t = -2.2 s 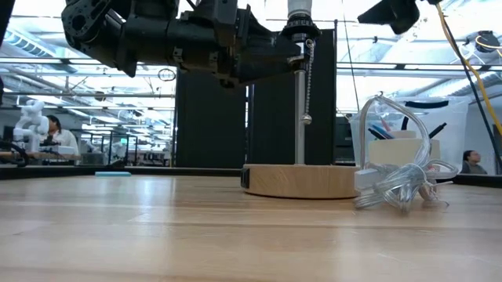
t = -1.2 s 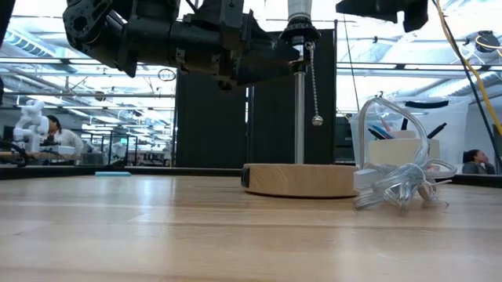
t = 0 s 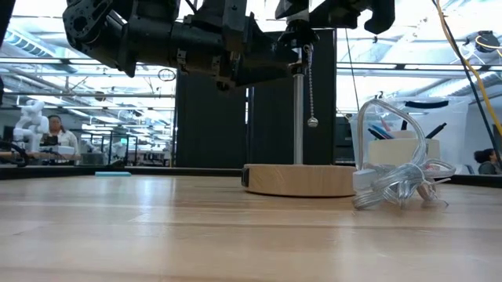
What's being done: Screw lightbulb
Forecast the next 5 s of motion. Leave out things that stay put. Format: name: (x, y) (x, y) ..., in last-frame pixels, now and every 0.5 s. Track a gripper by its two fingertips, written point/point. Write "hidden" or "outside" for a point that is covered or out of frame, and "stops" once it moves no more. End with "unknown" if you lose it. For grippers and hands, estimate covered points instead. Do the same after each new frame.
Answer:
table lamp with round wooden base: (298, 125) (294, 124) (294, 122) (291, 120) (287, 119) (285, 119) (283, 119) (281, 120) (277, 120) (272, 120) (269, 117)
left gripper: (298, 56)/(304, 68) (298, 57)/(303, 69) (299, 56)/(302, 68) (295, 55)/(299, 68) (292, 54)/(296, 68) (292, 56)/(295, 69) (292, 60)/(295, 71) (292, 63)/(294, 73) (293, 62)/(294, 71) stops
right gripper: (306, 20)/(276, 13) (297, 15)/(270, 11) (291, 8)/(265, 4) (278, 6)/(253, 1) (267, 9)/(245, 2) (266, 8)/(244, 2) (267, 4)/(244, 1) (268, 1)/(245, 0) (266, 0)/(250, 0) (260, 0)/(259, 0) (251, 0)/(278, 0)

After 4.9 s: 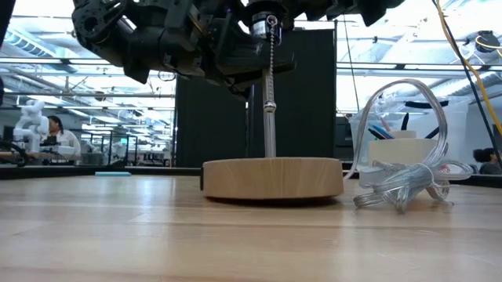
right gripper: (251, 0)/(278, 0) (251, 0)/(281, 0) (251, 0)/(282, 0) (249, 0)/(284, 0) (247, 0)/(286, 0) (247, 0)/(286, 0) (249, 0)/(285, 0) (258, 0)/(276, 0) (281, 5)/(289, 0) (326, 16)/(334, 1) (354, 21)/(362, 1)

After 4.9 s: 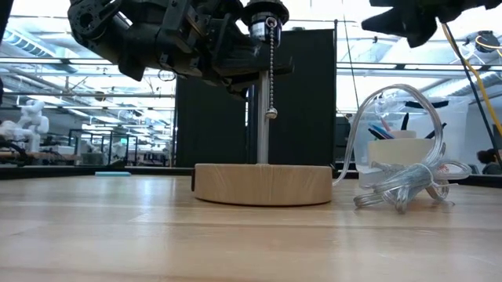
bundled clear power cord with plug: (406, 168) (400, 168) (393, 169) (389, 169) stops
left gripper: (292, 60)/(293, 70) (293, 68)/(294, 77) (292, 74)/(292, 83) (291, 76)/(291, 85) (292, 76)/(292, 85) (291, 76)/(291, 85) (291, 76)/(291, 84) (290, 75)/(290, 84) (289, 74)/(289, 83) stops
right gripper: (362, 25)/(370, 2) (325, 5)/(329, 0) (290, 9)/(274, 0) (280, 16)/(254, 3) (279, 19)/(251, 7) (278, 16)/(250, 6) (276, 9)/(252, 0) (275, 5)/(251, 0) (274, 2)/(250, 0) (268, 0)/(254, 0) (256, 0)/(265, 0)

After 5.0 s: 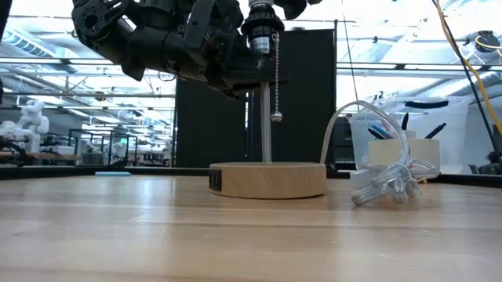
table lamp with round wooden base: (266, 123) (266, 123) (264, 123) (263, 124) (262, 123) (254, 119) (253, 121) (254, 121) (255, 121) stops
white light bulb: (260, 1) (264, 1) (264, 0) (265, 0) (266, 0) hidden (275, 0) stops
right gripper: (256, 0)/(265, 0) (250, 0)/(278, 0) (250, 0)/(279, 0) (249, 0)/(280, 0) (249, 0)/(282, 0) outside outside outside outside (315, 9)/(294, 1) (306, 20)/(275, 4)

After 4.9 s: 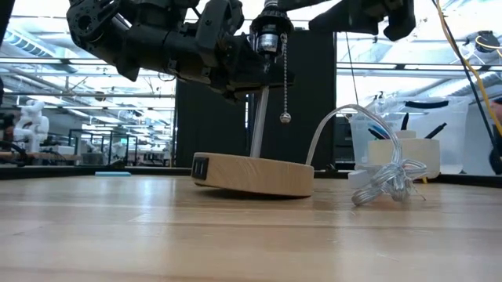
left gripper: (293, 74)/(293, 83) (293, 78)/(293, 86) (293, 78)/(293, 86) (293, 78)/(293, 86) (293, 78)/(293, 86) (292, 76)/(292, 85) (292, 75)/(292, 82) (292, 73)/(292, 80) (291, 70)/(291, 78) (291, 68)/(291, 76) (290, 65)/(290, 74)
right gripper: (309, 25)/(276, 5) (293, 0)/(271, 0) (301, 12)/(287, 0) (296, 20)/(278, 0) (290, 6)/(268, 0) outside outside outside outside outside outside

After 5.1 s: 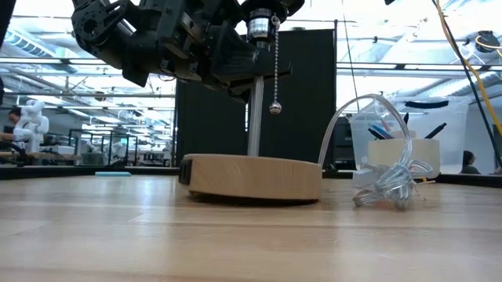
table lamp with round wooden base: (254, 117) (254, 117) (254, 119) (254, 119) (254, 120) (257, 121) (262, 124) stops
bundled clear power cord with plug: (387, 170) (387, 170) (387, 170) (387, 170) (387, 170) (387, 170) (376, 168) (369, 167) (366, 167) stops
left gripper: (290, 64)/(290, 74) (290, 64)/(290, 74) (290, 65)/(290, 74) (291, 66)/(291, 74) (292, 66)/(291, 74) (293, 68)/(293, 76) (293, 81)/(291, 89) (292, 84)/(290, 92) stops
right gripper: outside outside outside outside outside outside (334, 30)/(302, 9) (320, 17)/(295, 5) (299, 1)/(283, 0) (287, 6)/(267, 0) (280, 9)/(257, 0)

